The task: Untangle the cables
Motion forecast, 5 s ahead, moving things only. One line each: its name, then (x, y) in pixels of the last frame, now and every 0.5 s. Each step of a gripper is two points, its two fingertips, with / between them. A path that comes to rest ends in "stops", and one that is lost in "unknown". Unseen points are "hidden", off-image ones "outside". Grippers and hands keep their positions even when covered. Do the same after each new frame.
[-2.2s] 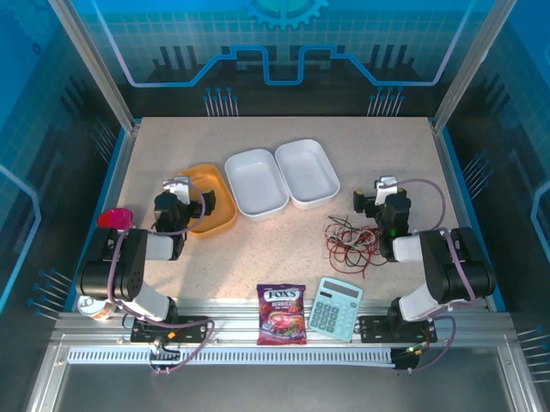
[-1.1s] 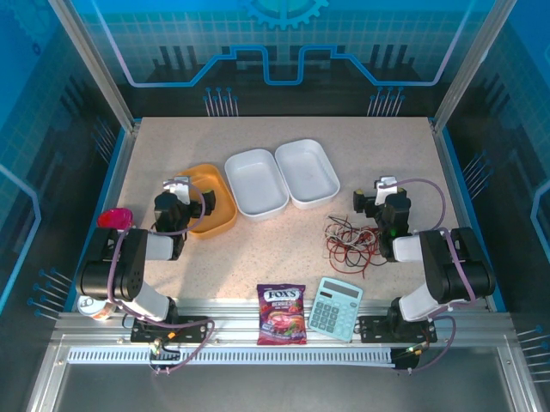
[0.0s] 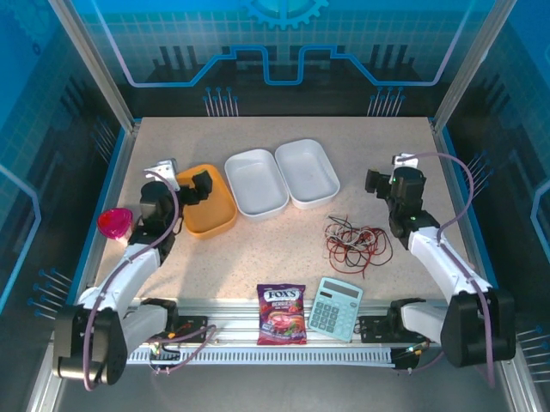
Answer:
black cable: (346, 233) (346, 233) (346, 233) (346, 233) (346, 233) (349, 224) (358, 209) (372, 194) (374, 193) (360, 205) (356, 203)
black cable: (366, 243) (366, 243) (366, 243) (366, 243) (366, 243) (364, 241) (363, 237) (365, 230) (367, 226) (364, 231) (363, 232)
red cable bundle: (355, 248) (355, 248) (355, 248) (355, 248) (355, 248) (355, 245) (355, 241) (359, 235) (362, 234) (361, 238) (360, 239)
white cable: (347, 239) (347, 239) (347, 239) (347, 239) (347, 239) (347, 233) (350, 223) (359, 213) (362, 211) (355, 220) (354, 220)
robot's left gripper: (175, 176)/(204, 172) (249, 207)/(275, 212) (267, 204)/(292, 210) (261, 201)/(287, 206) (259, 202)/(285, 207) (258, 202)/(284, 207) (264, 201)/(288, 207) (266, 201)/(290, 208) (268, 200)/(292, 207) (320, 171)/(333, 181) (350, 178)/(358, 188)
robot's right gripper: (376, 172)/(409, 177) (367, 204)/(386, 207) (349, 227)/(366, 227) (343, 228)/(358, 227) (338, 220)/(347, 218) (348, 210)/(349, 210) (369, 188)/(370, 188) (396, 174)/(396, 174) (405, 161)/(406, 161) (372, 194)/(373, 194) (363, 191)/(364, 191)

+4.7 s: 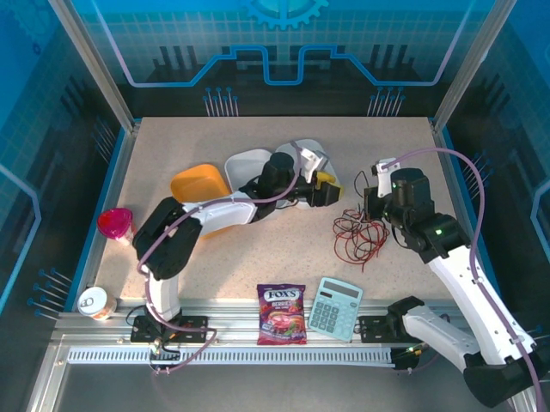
black cable: (357, 203) (356, 203) (355, 202) (354, 204) (354, 205) (355, 206) (353, 197) (350, 188) (345, 179) (327, 170) (326, 169)
white cable: (354, 220) (353, 220) (354, 220) (356, 220) (356, 220) (356, 220) (356, 218) (356, 216) (353, 207) (350, 202) (350, 202)
robot's left gripper: (335, 180)/(344, 190) (358, 180)/(362, 186) (358, 183)/(358, 184) (356, 188)/(356, 188) (357, 189)/(358, 189) (359, 189)/(359, 190) (359, 186)/(359, 187) (353, 165)/(354, 165) (339, 153)/(339, 154) (320, 144)/(320, 145) (318, 143)/(318, 144)
robot's right gripper: (368, 190)/(369, 190) (361, 192)/(361, 192) (367, 198)/(386, 200) (390, 196)/(408, 206) (375, 213)/(386, 223) (361, 214)/(372, 221) (370, 216)/(375, 220) (376, 225)/(376, 225) (379, 227)/(379, 228) (380, 227)/(380, 228) (372, 205)/(383, 210)

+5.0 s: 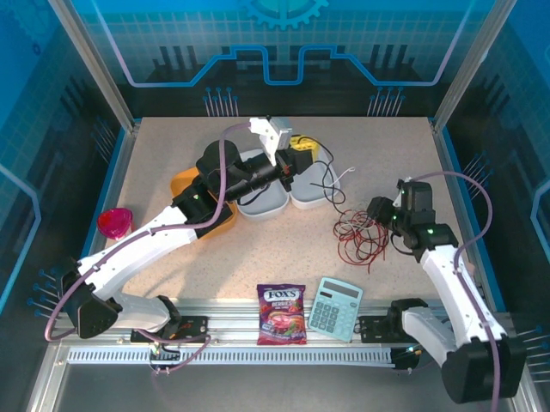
black cable: (326, 169) (323, 168) (319, 162) (302, 151) (292, 143) (308, 142) (308, 155) (309, 168) (309, 179) stops
white cable: (350, 202) (347, 202) (345, 200) (349, 204) (356, 209) (362, 210) (360, 211) (359, 212) (356, 213) (347, 217) (343, 218)
robot's left gripper: (318, 143)/(318, 144) (314, 142)/(315, 142) (313, 141)/(314, 142) (276, 116)/(277, 116) (258, 76)/(259, 76) (298, 109)/(299, 110) (308, 135)/(309, 135) (298, 155)/(310, 156) (291, 147)/(317, 149) (271, 151)/(299, 151) (268, 170)/(295, 171)
robot's right gripper: (373, 206)/(383, 211) (335, 221)/(350, 216) (335, 207)/(336, 207) (361, 207)/(362, 207) (368, 217)/(368, 217) (374, 216)/(374, 217) (376, 223)/(376, 224) (376, 219)/(376, 219) (368, 213)/(368, 213) (342, 229)/(343, 229) (328, 236)/(342, 237)

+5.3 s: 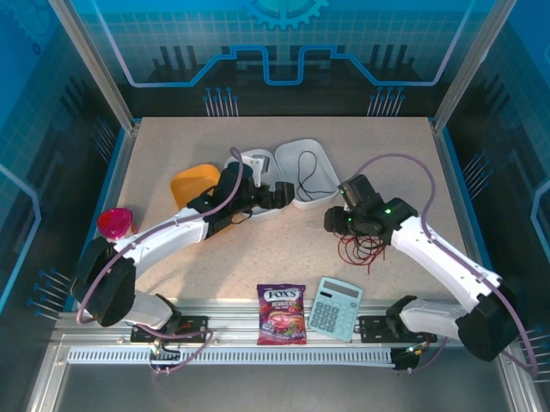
black cable: (362, 240) (362, 240) (362, 240) (362, 240) (362, 240) (365, 236) (366, 227) (363, 221) (361, 220) (360, 221) (349, 207)
robot's left gripper: (266, 186)/(292, 188) (274, 183)/(298, 188) (279, 188)/(303, 193) (280, 189)/(303, 194) (281, 189)/(304, 193) (282, 190)/(306, 195) (289, 192)/(311, 199) (328, 205)/(340, 221) (351, 205)/(357, 217) (353, 213)/(353, 214) (345, 203)/(345, 203)
robot's right gripper: (330, 222)/(344, 224) (364, 207)/(373, 212) (367, 221)/(373, 225) (363, 221)/(372, 229) (366, 223)/(367, 224) (371, 217)/(371, 217) (378, 206)/(378, 206) (370, 198)/(370, 198) (368, 199)/(369, 199) (367, 198)/(377, 207) (387, 193)/(405, 206)

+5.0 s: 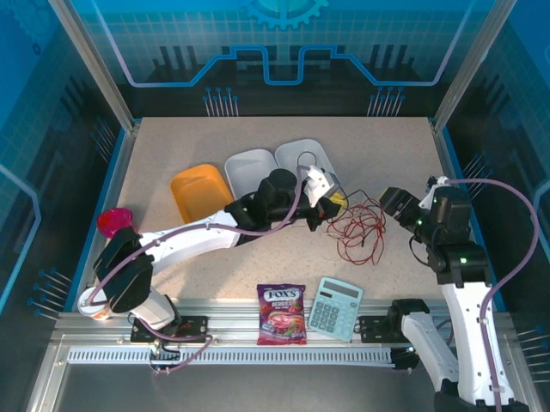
black cable: (349, 207) (337, 179) (325, 160) (316, 160) (312, 169) (309, 174) stops
robot's left gripper: (345, 203)/(345, 203) (335, 188)/(336, 188) (321, 148)/(321, 148) (315, 150)/(315, 150) (316, 160)/(317, 160) (306, 167)/(323, 168) (293, 161)/(320, 164) (281, 173)/(308, 178) stops
robot's right gripper: (387, 193)/(405, 206) (394, 197)/(413, 211) (389, 197)/(409, 211) (385, 198)/(407, 214) (383, 200)/(406, 216) (384, 201)/(406, 217) (391, 207)/(407, 220) (390, 221)/(404, 231) (372, 216)/(386, 222) (368, 220)/(382, 224) (371, 205)/(386, 208)

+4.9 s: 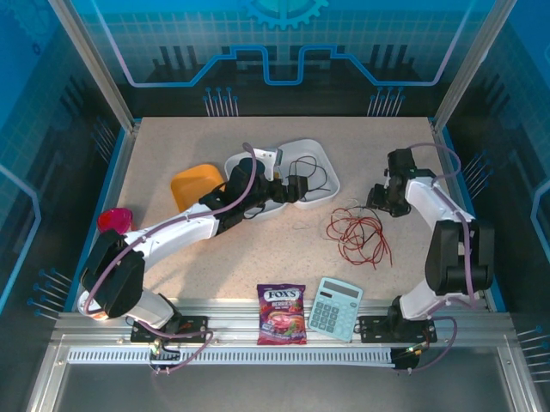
black cable: (363, 225) (363, 225) (363, 224) (366, 219) (372, 210) (387, 196) (398, 176) (397, 154) (381, 144) (356, 141) (343, 132)
robot's left gripper: (279, 175)/(305, 180) (279, 177)/(305, 180) (279, 177)/(305, 180) (280, 179)/(306, 181) (290, 182)/(314, 186) (303, 183)/(325, 191) (303, 182)/(324, 191) (285, 177)/(308, 185) (269, 173)/(294, 180) (240, 183)/(267, 188) (230, 186)/(259, 190)
robot's right gripper: (372, 205)/(387, 209) (368, 210)/(383, 211) (370, 213)/(377, 213) (378, 206)/(379, 206) (391, 197)/(391, 197) (405, 177)/(405, 177) (423, 149)/(424, 149) (429, 112)/(430, 112) (416, 100)/(416, 100) (383, 88)/(383, 88) (354, 101)/(355, 101)

